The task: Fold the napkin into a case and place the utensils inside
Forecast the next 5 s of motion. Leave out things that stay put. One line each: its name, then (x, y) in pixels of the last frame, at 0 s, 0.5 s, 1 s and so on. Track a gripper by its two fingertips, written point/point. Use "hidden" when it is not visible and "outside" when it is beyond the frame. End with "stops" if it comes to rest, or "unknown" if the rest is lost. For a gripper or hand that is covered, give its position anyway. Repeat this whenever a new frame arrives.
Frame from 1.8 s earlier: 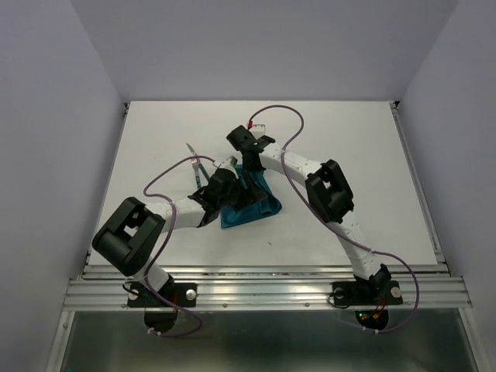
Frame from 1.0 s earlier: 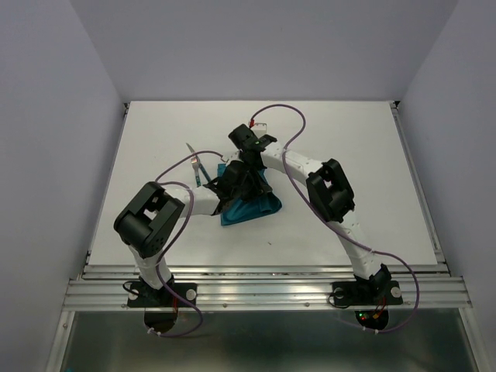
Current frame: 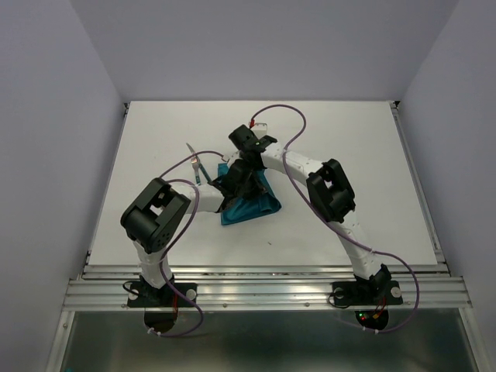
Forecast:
robot's left gripper: (267, 189)/(267, 189) (262, 189)/(262, 189) (255, 192)/(255, 192) (252, 194)/(252, 194) (251, 197)/(251, 197) stops
robot's right gripper: (256, 167)/(256, 167) (256, 167)/(256, 167) (256, 168)/(256, 168) (257, 168)/(257, 168) (256, 173)/(263, 173) (260, 173)/(271, 172) (267, 176)/(279, 175) (276, 173)/(295, 178) (269, 167)/(287, 176) (266, 164)/(284, 174) (262, 157)/(278, 168)

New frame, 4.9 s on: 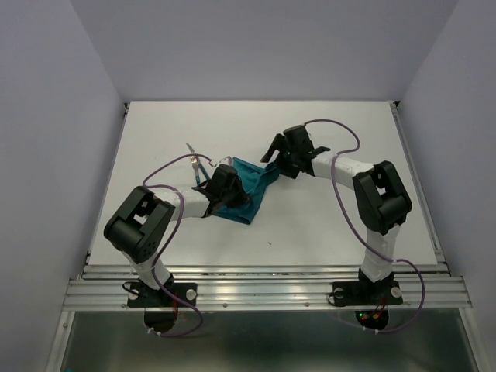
teal cloth napkin: (243, 191) (243, 191) (243, 191) (243, 191) (243, 191) (242, 191) (241, 191) (240, 192) (245, 193) (253, 197) (258, 200)
robot's left gripper: (249, 198)/(249, 198) (249, 198)/(249, 198) (250, 199)/(250, 199) (250, 199)/(250, 199) (250, 199)/(250, 199) (250, 198)/(250, 198) (250, 198)/(254, 196) (239, 180)/(245, 177) (234, 189)/(237, 188) (248, 196)/(251, 195) (252, 199)/(254, 197)
robot's right gripper: (263, 160)/(280, 170) (257, 159)/(274, 170) (263, 157)/(282, 168) (262, 163)/(280, 174) (265, 167)/(275, 173) (268, 167)/(270, 168) (269, 166)/(269, 166) (269, 166)/(269, 166) (269, 166)/(269, 166) (269, 167)/(269, 167) (270, 170)/(270, 170)

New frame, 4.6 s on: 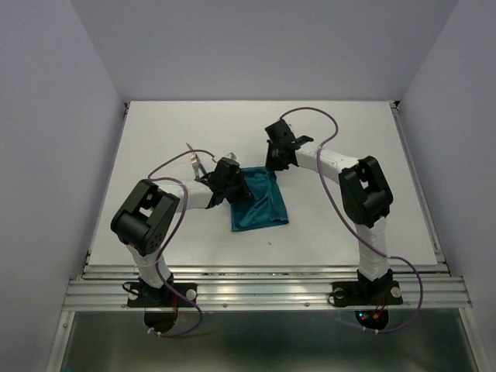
robot's left gripper: (249, 197)/(253, 196) (252, 199)/(255, 198) (254, 199)/(256, 198) (254, 199)/(257, 198) (254, 199)/(257, 197) (249, 198)/(252, 196) (262, 194)/(264, 194) (267, 195)/(268, 195) (265, 193)/(266, 192) (252, 183)/(255, 181) (248, 186)/(260, 179)

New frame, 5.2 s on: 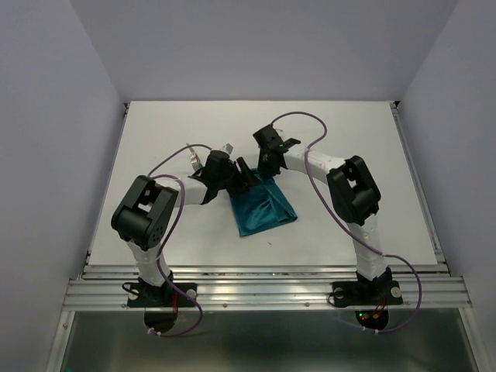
robot's left gripper: (250, 189)/(261, 182) (258, 193)/(266, 189) (263, 191)/(269, 187) (264, 189)/(270, 184) (267, 185)/(267, 185) stops
robot's right gripper: (262, 173)/(264, 174) (260, 173)/(262, 174) (260, 173)/(262, 174) (259, 172)/(262, 173) (260, 173)/(262, 174) (257, 162)/(273, 165) (284, 180)/(302, 184) (278, 200)/(291, 203) (284, 203)/(284, 203) (285, 198)/(293, 198) (285, 194)/(295, 194)

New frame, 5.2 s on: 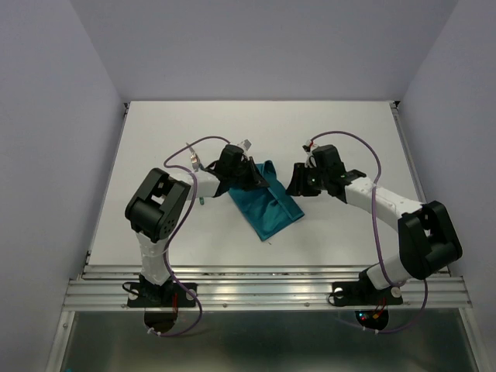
robot's left gripper: (268, 184)/(268, 184) (264, 182)/(264, 182) (262, 189)/(262, 189) (262, 188)/(262, 188) (259, 184)/(262, 183) (250, 171)/(268, 163) (245, 166)/(264, 158) (240, 173)/(259, 163) (248, 170)/(252, 168) (249, 170)/(249, 170) (248, 177)/(248, 177)
robot's right gripper: (285, 192)/(293, 192) (284, 198)/(288, 199) (284, 198)/(286, 198) (280, 198)/(281, 198) (278, 197)/(279, 197) (278, 197)/(278, 197) (278, 197)/(278, 197) (277, 197)/(278, 197) (277, 198)/(277, 198) (277, 199)/(284, 199) (266, 164)/(268, 164)

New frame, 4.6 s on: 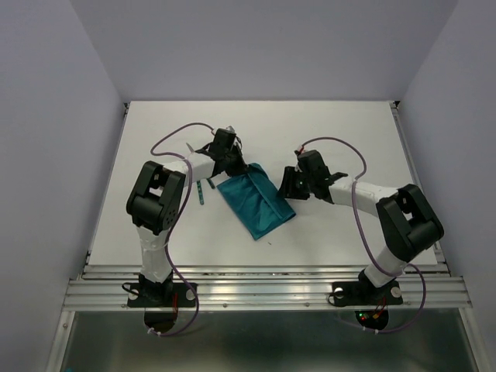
robot's left gripper: (248, 170)/(248, 170) (248, 177)/(248, 177) (248, 177)/(248, 177) (247, 177)/(247, 177) (241, 176)/(250, 172) (239, 178)/(251, 172) (242, 174)/(249, 171) (245, 173)/(245, 173) stops
robot's right gripper: (276, 195)/(285, 196) (263, 164)/(265, 164) (257, 173)/(258, 173) (253, 175)/(255, 175) (253, 175)/(254, 175) (253, 175)/(254, 175) (253, 175)/(254, 175) (255, 175)/(264, 177) (275, 198)/(290, 201) (277, 199)/(284, 202) (279, 204)/(279, 204)

